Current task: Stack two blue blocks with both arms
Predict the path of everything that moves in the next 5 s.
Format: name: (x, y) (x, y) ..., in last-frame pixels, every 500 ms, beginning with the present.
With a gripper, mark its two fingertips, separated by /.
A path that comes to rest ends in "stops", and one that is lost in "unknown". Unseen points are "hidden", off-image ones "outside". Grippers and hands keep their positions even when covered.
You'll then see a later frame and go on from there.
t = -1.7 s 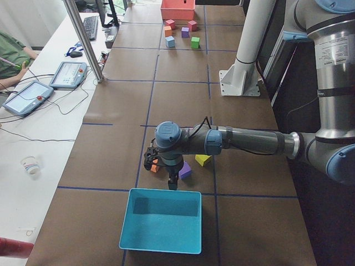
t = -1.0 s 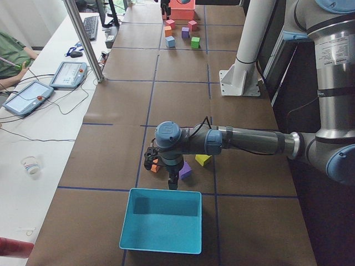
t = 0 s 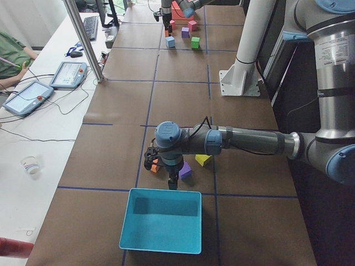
light blue block: (170, 42) (170, 42) (170, 44) (167, 50) (165, 56) (165, 69) (166, 74) (166, 79) stops
robot's left gripper: (175, 187)/(178, 168) (175, 187)/(178, 167) (175, 187)/(178, 167) (175, 187)/(178, 167) (175, 187)/(178, 167) (175, 187)/(178, 168) (175, 186)/(178, 167) (175, 186)/(178, 167) (174, 185)/(177, 166) (158, 172)/(163, 154) (150, 157)/(156, 140)
robot's right gripper: (171, 39)/(167, 34) (172, 45)/(169, 39) (172, 45)/(169, 42) (170, 44)/(168, 41) (166, 56)/(166, 52) (165, 75)/(166, 71) (166, 82)/(167, 76) (164, 79)/(165, 72) (157, 59)/(158, 52) (153, 29)/(152, 24) (166, 9)/(163, 5)

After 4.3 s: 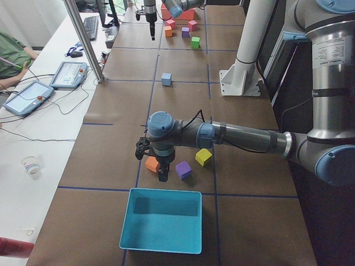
light blue block: hidden hidden (163, 136) (163, 136) (163, 136) (163, 136) (163, 136) (164, 135) (161, 114) (158, 93) (159, 80)
robot's left gripper: (164, 178)/(169, 160) (151, 162)/(157, 145) (151, 146)/(158, 130) (155, 136)/(162, 123) (156, 141)/(163, 129) (159, 140)/(165, 128) (162, 140)/(168, 129) (163, 141)/(168, 131) (161, 132)/(165, 125) (156, 100)/(158, 94) (161, 78)/(162, 73)
robot's right gripper: (153, 40)/(153, 33) (160, 15)/(157, 10) (178, 2)/outside outside stops

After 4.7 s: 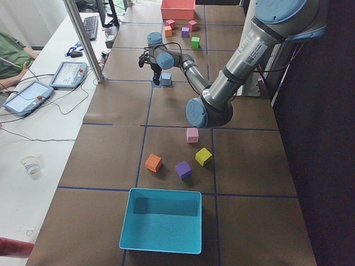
light blue block: (156, 82) (161, 78) (165, 74) stops
robot's left gripper: (158, 85)/(159, 80) (164, 77)/(166, 72) (167, 76)/(168, 71) (166, 76)/(169, 68) (161, 77)/(163, 68) (150, 99)/(155, 89) (150, 145)/(157, 131) (165, 180)/(167, 161) (173, 194)/(173, 175) (172, 194)/(173, 175) (174, 198)/(176, 178)

